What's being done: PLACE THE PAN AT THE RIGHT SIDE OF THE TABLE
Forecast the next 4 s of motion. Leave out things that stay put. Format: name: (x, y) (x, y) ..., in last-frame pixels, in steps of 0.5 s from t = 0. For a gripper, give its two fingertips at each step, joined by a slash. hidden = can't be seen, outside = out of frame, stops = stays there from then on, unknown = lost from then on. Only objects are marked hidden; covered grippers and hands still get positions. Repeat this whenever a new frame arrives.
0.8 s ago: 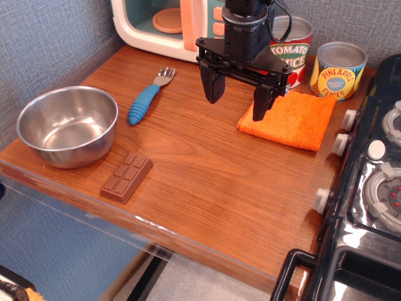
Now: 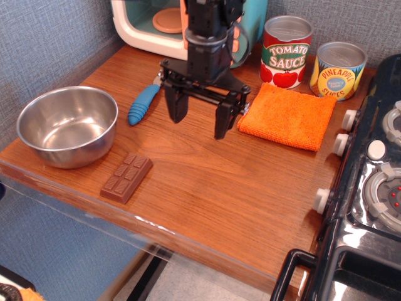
steel bowl: (68, 127) (68, 127) (68, 127) (68, 127) (79, 120) (115, 123) (157, 139) (199, 154) (222, 167)
black robot gripper: (177, 122)/(219, 139) (128, 117)/(170, 132) (95, 121)/(137, 134) (97, 133)/(124, 142) (112, 126)/(123, 132) (146, 129)/(156, 136) (189, 153)/(199, 161) (232, 177)/(241, 185) (255, 195)/(265, 204)

